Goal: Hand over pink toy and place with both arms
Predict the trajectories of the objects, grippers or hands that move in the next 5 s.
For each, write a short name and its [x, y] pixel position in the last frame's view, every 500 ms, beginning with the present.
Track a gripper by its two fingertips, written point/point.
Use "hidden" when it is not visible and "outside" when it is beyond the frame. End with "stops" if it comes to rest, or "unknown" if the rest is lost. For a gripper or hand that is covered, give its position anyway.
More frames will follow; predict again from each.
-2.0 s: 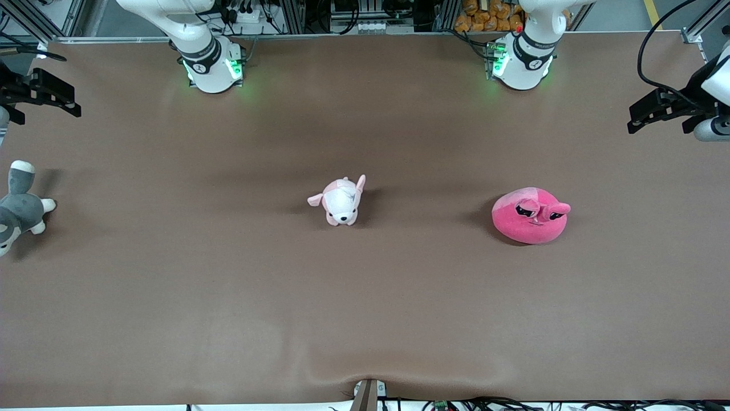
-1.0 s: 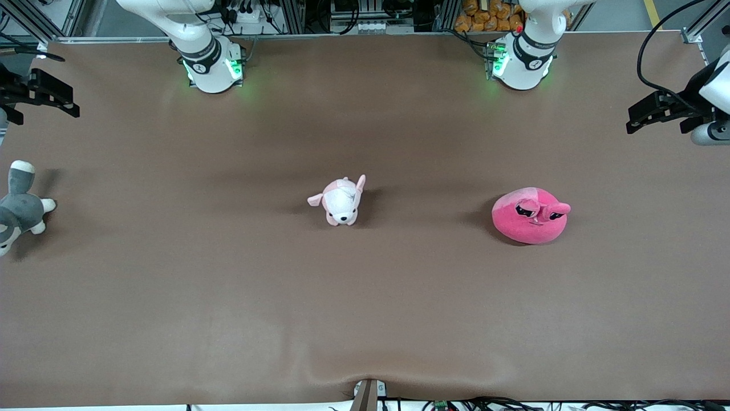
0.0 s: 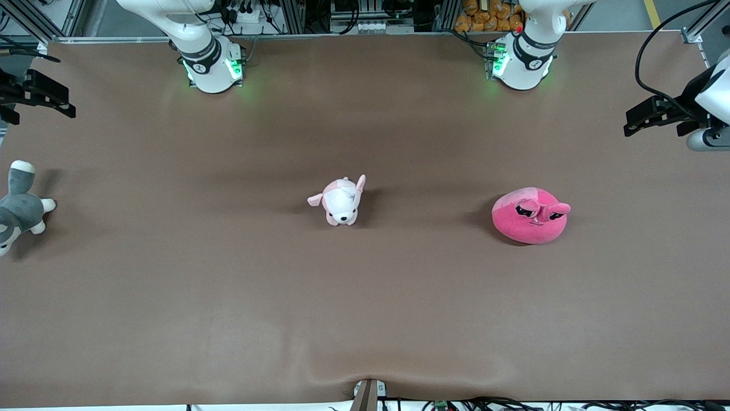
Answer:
round pink plush toy: [530, 216] [530, 216] [530, 216] [530, 216] [530, 216] [530, 216] [530, 216] [530, 216] [529, 216] [528, 224] [509, 221]
robot's left gripper: [629, 135]/[679, 133] [636, 137]/[685, 134] [635, 141]/[682, 133] [636, 152]/[679, 137] [612, 184]/[636, 153] [578, 206]/[582, 169] [562, 217]/[559, 182] [555, 223]/[552, 189] [546, 222]/[545, 204] [545, 218]/[544, 214] [522, 213]/[522, 208]
robot's right gripper: [21, 119]/[73, 113] [15, 123]/[68, 118] [13, 127]/[66, 125] [51, 122]/[98, 133] [108, 118]/[141, 138] [149, 114]/[171, 145] [222, 134]/[230, 174] [252, 146]/[256, 187] stops

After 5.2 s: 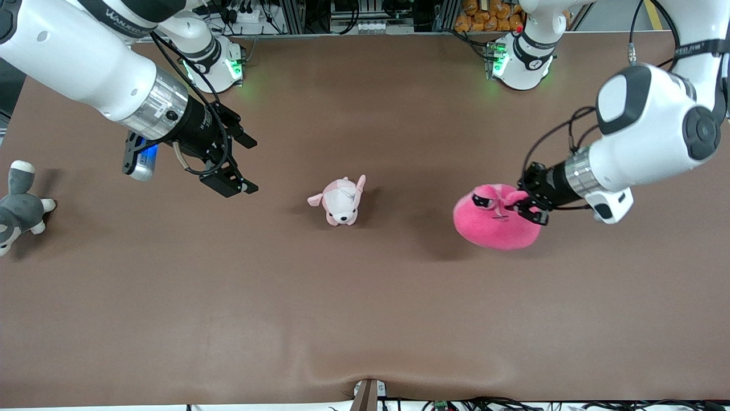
round pink plush toy: [497, 217] [427, 191] [384, 177] [383, 175] [365, 179] [314, 189] [251, 200] [188, 212] [157, 218] [154, 223] [153, 225]
robot's left gripper: [510, 206]/[510, 201] [430, 174]/[430, 169] [385, 162]/[385, 157] [377, 160]/[377, 155] [379, 166]/[378, 154] [465, 190]/[462, 146] [549, 194]/[556, 154] [604, 182]/[631, 151] [618, 172]/[662, 157] [619, 157]/[669, 148] [605, 126]/[655, 119]
robot's right gripper: [254, 148]/[255, 189] [294, 132]/[299, 173] [354, 125]/[361, 163] [356, 153]/[358, 167] [350, 160]/[352, 171] [335, 173]/[336, 183] [258, 209]/[258, 221] [155, 206]/[159, 217] [116, 209]/[119, 219] [130, 210]/[135, 226] [97, 193]/[113, 224]

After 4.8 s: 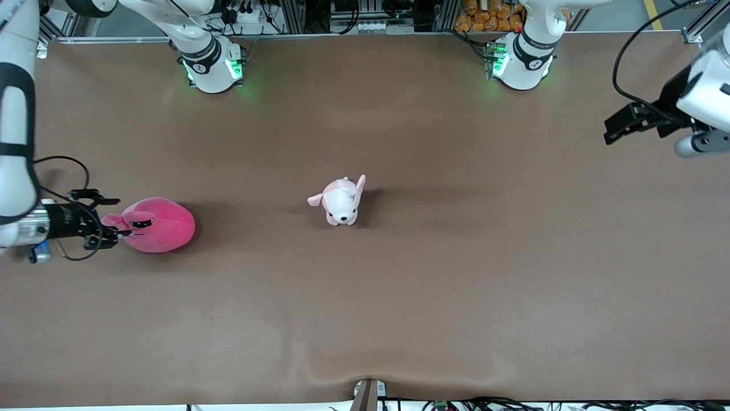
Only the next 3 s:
robot's left gripper: [610, 142]/[660, 134] [611, 116]/[661, 108] [620, 113]/[672, 107] [626, 113]/[677, 107] [631, 113]/[683, 108] [640, 112]/[692, 106] [636, 110]/[688, 104]
robot's right gripper: [117, 203]/[128, 231] [93, 183]/[114, 213] [65, 146]/[101, 171] [18, 121]/[66, 124] [11, 114]/[60, 109] stops

